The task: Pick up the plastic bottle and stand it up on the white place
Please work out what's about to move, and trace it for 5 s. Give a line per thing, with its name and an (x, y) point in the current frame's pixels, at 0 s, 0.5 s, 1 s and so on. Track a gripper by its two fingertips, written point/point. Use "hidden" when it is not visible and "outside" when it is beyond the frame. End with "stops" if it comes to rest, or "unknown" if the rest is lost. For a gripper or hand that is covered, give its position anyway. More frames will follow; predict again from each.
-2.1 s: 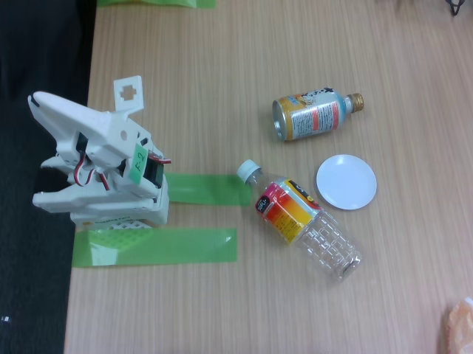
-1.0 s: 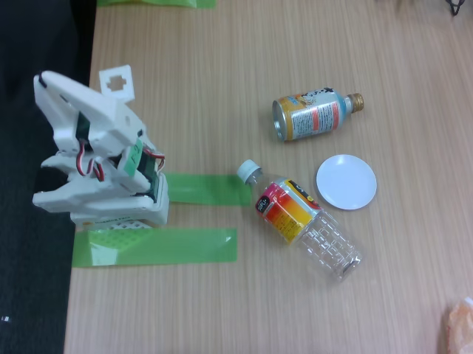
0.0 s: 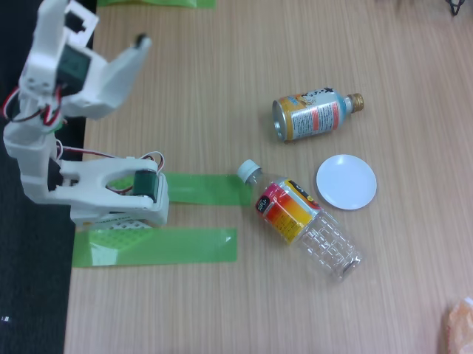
clear plastic bottle with colorful label: (302, 222) (302, 222) (302, 222) (302, 222) (302, 222) (302, 222) (302, 222) (302, 222) (302, 222) (293, 232) (313, 217)
gripper: (141, 31)/outside (295, 29)/outside (289, 90)/(309, 56) (251, 117)/(272, 92) (255, 139)/(277, 118) (248, 156)/(271, 138) (241, 166)/(264, 149) (240, 172)/(263, 156) (241, 174)/(263, 158) (241, 174)/(251, 167) (262, 158)/(272, 149)

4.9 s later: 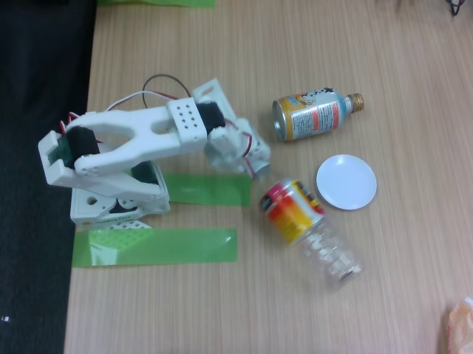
clear plastic bottle with colorful label: (305, 224) (342, 189) (325, 156) (304, 57) (313, 28) (358, 88) (367, 108) (368, 133) (358, 144) (361, 141) (366, 137)
gripper: (250, 168)/(260, 160) (285, 115)/(297, 106) (301, 51)/(312, 46) outside outside (352, 0)/(362, 5) (363, 28)/(372, 34) (376, 61)/(383, 70) (371, 74)/(379, 83) (372, 72)/(379, 82) (367, 73)/(373, 84)

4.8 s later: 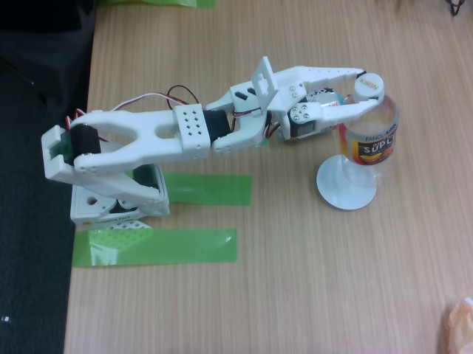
clear plastic bottle with colorful label: (368, 134) (362, 141) (358, 146) (356, 144) (356, 138) (357, 141) (352, 147) (352, 147) (354, 148) (364, 157) (362, 154)
gripper: (368, 73)/(375, 83) (366, 75)/(373, 85) (369, 80)/(377, 89) (370, 74)/(378, 84) (368, 70)/(376, 79) (368, 73)/(376, 82) (364, 83)/(371, 92) (364, 83)/(371, 92) (363, 82)/(373, 95) (363, 84)/(375, 99) (367, 92)/(379, 108)

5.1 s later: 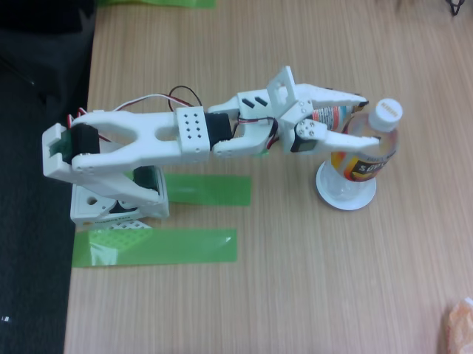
gripper: (371, 101)/(382, 118) (339, 83)/(347, 101) (307, 173)/(300, 167) (269, 164)/(263, 130) (242, 85)/(226, 56) (163, 93)/(161, 84) (76, 93)/(76, 92) (31, 100)/(31, 100) (26, 101)/(26, 101) (29, 98)/(29, 97) (30, 96)/(30, 96)

